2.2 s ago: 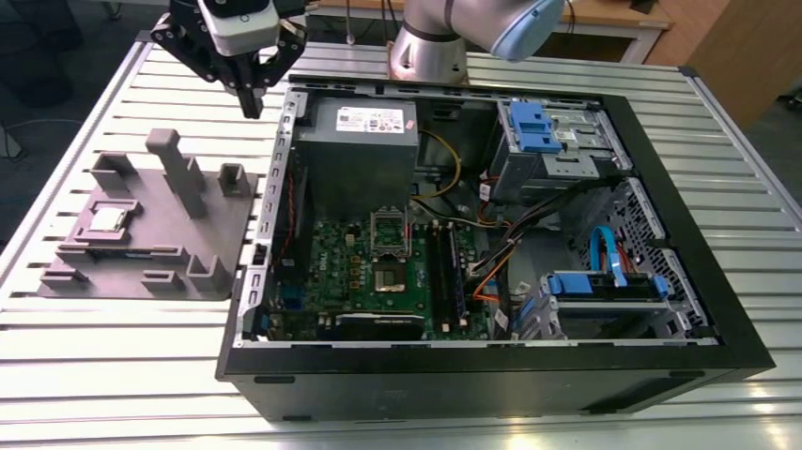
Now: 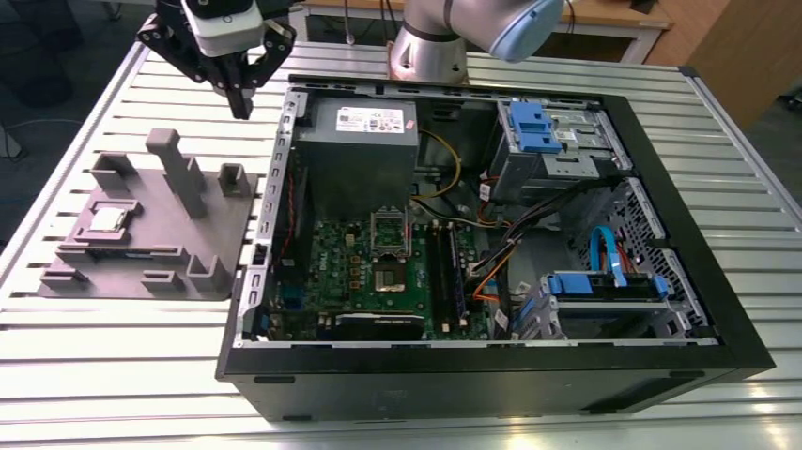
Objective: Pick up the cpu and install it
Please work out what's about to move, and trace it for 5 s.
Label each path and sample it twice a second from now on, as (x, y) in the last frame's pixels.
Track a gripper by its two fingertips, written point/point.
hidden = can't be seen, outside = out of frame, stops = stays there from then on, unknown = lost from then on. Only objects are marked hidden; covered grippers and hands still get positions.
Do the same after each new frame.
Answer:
gripper: (249, 119)/(247, 119) (248, 119)/(247, 119) (245, 120)/(244, 120) (240, 120)/(239, 120) (238, 120)/(237, 120) (238, 120)/(236, 120) stops

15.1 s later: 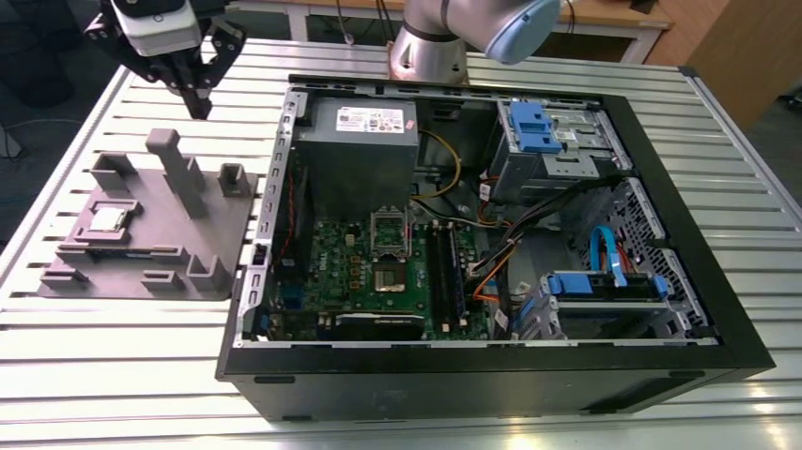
gripper: (208, 120)/(206, 120) (206, 120)/(205, 120) (205, 120)/(203, 120) (203, 120)/(202, 120) (200, 120)/(199, 120) (198, 121)/(197, 120) (196, 121)/(195, 121) stops

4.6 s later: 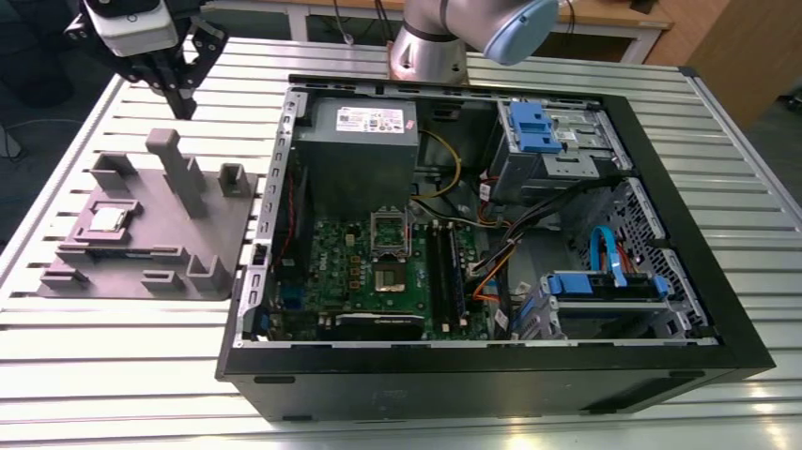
gripper: (192, 121)/(191, 121) (190, 121)/(189, 121) (188, 121)/(187, 121) (186, 121)/(185, 121) (185, 121)/(184, 121) (184, 121)/(183, 121) (183, 121)/(182, 121) (182, 121)/(181, 121) (179, 121)/(178, 121) stops

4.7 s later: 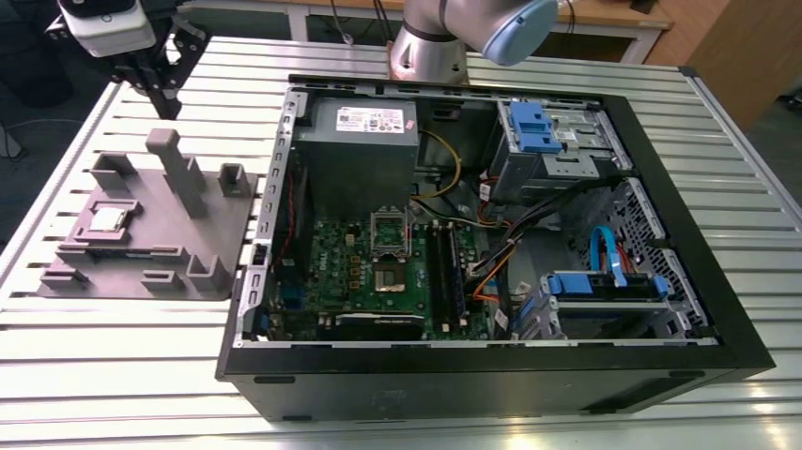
gripper: (178, 121)/(176, 121) (174, 121)/(172, 121) (171, 122)/(169, 121) (169, 122)/(167, 122) (168, 122)/(166, 122) (166, 122)/(165, 122) (165, 122)/(163, 122) stops

